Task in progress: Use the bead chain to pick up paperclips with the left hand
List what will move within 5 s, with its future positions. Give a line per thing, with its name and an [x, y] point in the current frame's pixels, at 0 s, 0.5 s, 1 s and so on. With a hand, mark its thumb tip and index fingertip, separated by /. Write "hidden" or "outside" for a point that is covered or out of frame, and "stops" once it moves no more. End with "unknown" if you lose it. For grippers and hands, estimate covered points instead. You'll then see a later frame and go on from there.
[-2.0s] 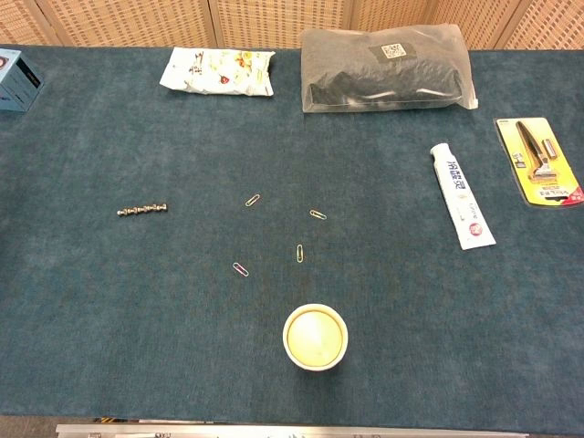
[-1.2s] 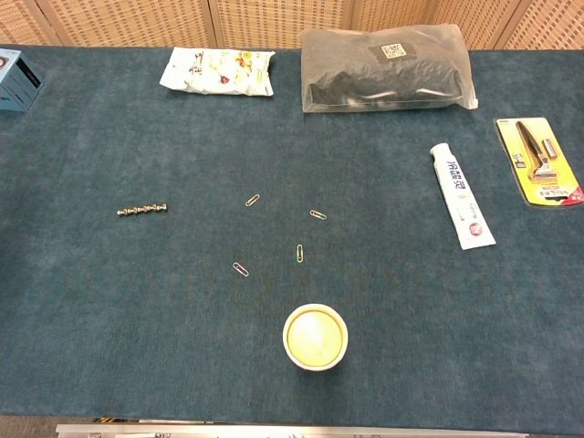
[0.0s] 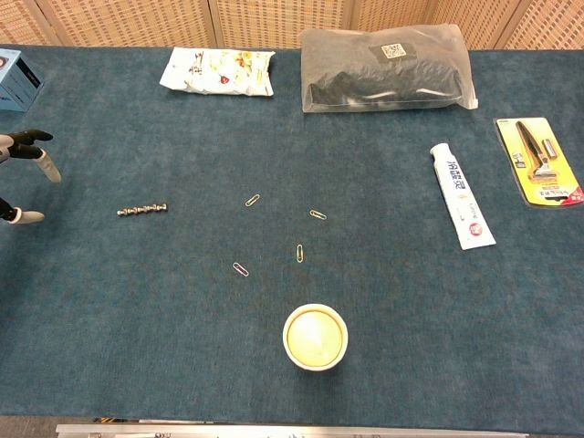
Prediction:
five-fingered robot hand: [42, 216]/[58, 180] [73, 213]/[89, 178] [95, 216]/[105, 184] [114, 213]/[122, 175] [123, 215]/[135, 161] [125, 215]/[135, 164] [126, 211]/[137, 162] [128, 212]/[139, 173] [129, 217]/[138, 188] [130, 216]/[138, 193] [129, 214]/[133, 199]

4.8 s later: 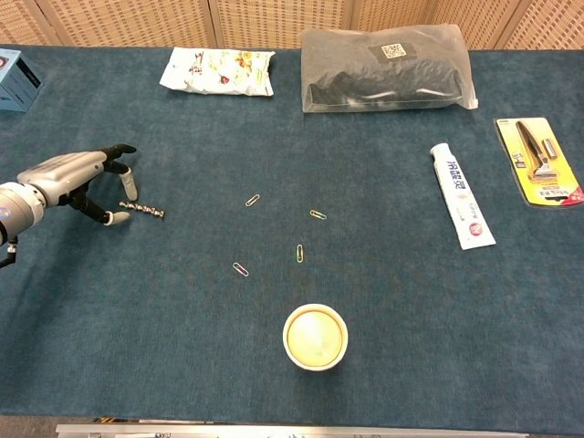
metal bead chain: [142, 208] [142, 208] [142, 208] [142, 208] [142, 207] [141, 204] [142, 199] [138, 199] [142, 206] [156, 220] [174, 235]
five-fingered robot hand: [128, 215]/[133, 198] [130, 213]/[134, 200] [132, 211]/[134, 201] [134, 210]/[134, 202] [134, 211]/[132, 203] [134, 210]/[131, 202] [134, 205]/[130, 197] [128, 205]/[125, 197] [130, 210]/[128, 202] [144, 224]/[143, 215] [161, 239]/[161, 229]

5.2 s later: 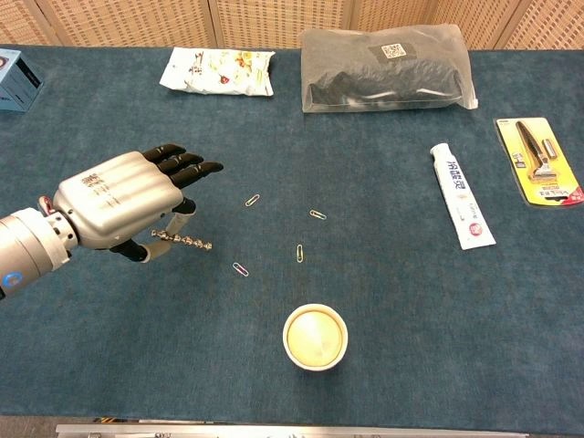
metal bead chain: [182, 239] [195, 245] [196, 245] [201, 257] [201, 265] [205, 266] [208, 262] [205, 249] [200, 229] [202, 213] [206, 201]
pink paperclip: [240, 269] [240, 269] [240, 269] [240, 269] [240, 269] [239, 269] [234, 267] [227, 254] [223, 235] [225, 218] [229, 207]
five-fingered robot hand: [170, 244]/[170, 234] [183, 249]/[183, 240] [184, 250]/[183, 240] [189, 260]/[189, 251] [189, 268]/[189, 259] [193, 269]/[193, 260] [195, 264]/[196, 256] [191, 250]/[192, 242] [187, 231]/[187, 223] [191, 216]/[191, 207] [195, 205]/[195, 196]

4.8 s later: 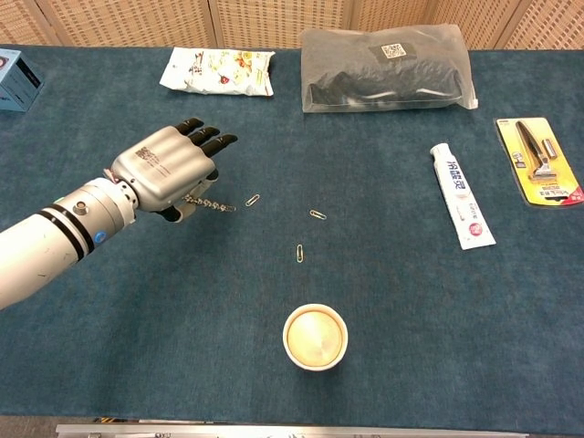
metal bead chain: [204, 203] [208, 200] [217, 195] [224, 196] [224, 195] [177, 172] [105, 180] [93, 187] [80, 201] stops
pink paperclip: [228, 208] [230, 204] [239, 200] [246, 201] [245, 200] [203, 176] [133, 181] [121, 186] [104, 199] stops
pale yellow paperclip: [253, 200] [253, 200] [253, 200] [251, 199] [251, 200] [207, 177] [138, 181] [125, 186] [108, 200] stops
five-fingered robot hand: [194, 206]/[193, 197] [197, 203]/[196, 193] [206, 198]/[206, 190] [214, 200]/[214, 190] [214, 199]/[213, 189] [168, 175]/[166, 167] [98, 185]/[96, 175] [85, 192]/[81, 183] [75, 197]/[82, 180] [58, 182]/[74, 147] outside

